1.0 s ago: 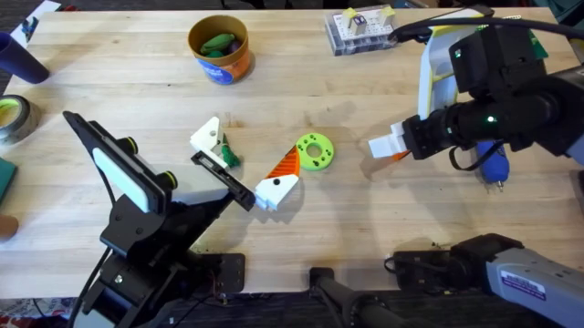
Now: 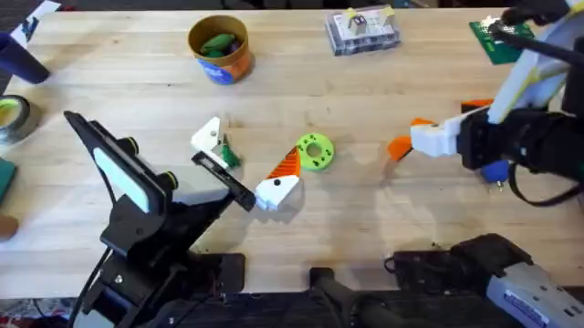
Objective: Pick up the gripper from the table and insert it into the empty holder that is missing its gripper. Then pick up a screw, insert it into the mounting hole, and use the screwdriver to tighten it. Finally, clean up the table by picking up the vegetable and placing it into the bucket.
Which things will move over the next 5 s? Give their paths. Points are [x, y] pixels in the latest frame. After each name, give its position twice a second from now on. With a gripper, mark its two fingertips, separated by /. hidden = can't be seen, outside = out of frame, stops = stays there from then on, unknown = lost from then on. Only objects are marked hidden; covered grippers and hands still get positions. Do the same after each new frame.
orange gripper finger: [404, 147] [404, 147] hidden [402, 148] [404, 143] [385, 113] [349, 96] [322, 105] [298, 111] [273, 123] [255, 130]
robot's left gripper: [255, 120]/[297, 148] [255, 120]/[297, 148] [255, 120]/[297, 148] [255, 120]/[297, 148] [255, 120]/[297, 148] [255, 120]/[297, 148] [255, 120]/[297, 148] [257, 121]/[298, 149] [267, 126]/[306, 158] stops
robot's right gripper: [416, 124]/[460, 110] [403, 156]/[440, 143] [392, 159]/[426, 148] [395, 150]/[418, 143] [407, 146]/[407, 146] [402, 101]/[402, 101] [366, 92]/[366, 92] [338, 107]/[338, 107] [312, 102]/[312, 102] [290, 123]/[290, 123] [273, 124]/[273, 124]

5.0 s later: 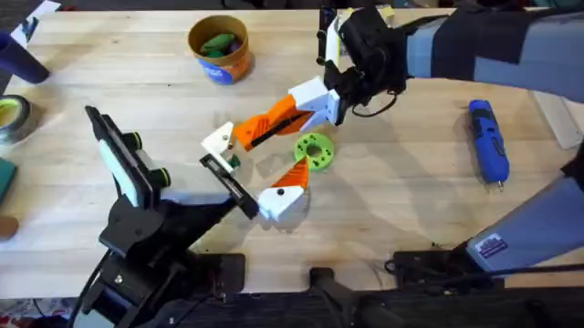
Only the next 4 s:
orange gripper finger: [255, 130] [252, 134] [249, 135] [240, 130] [241, 130] [239, 132] [235, 135] stops
robot's left gripper: [269, 128]/[307, 159] [268, 127]/[306, 158] [269, 128]/[307, 159] [259, 123]/[299, 149] stops
robot's right gripper: [273, 124]/[273, 124] [270, 127]/[270, 127] [266, 128]/[266, 128] [253, 125]/[253, 125] [255, 124]/[255, 124] [248, 131]/[248, 131] [243, 131]/[243, 131] stops

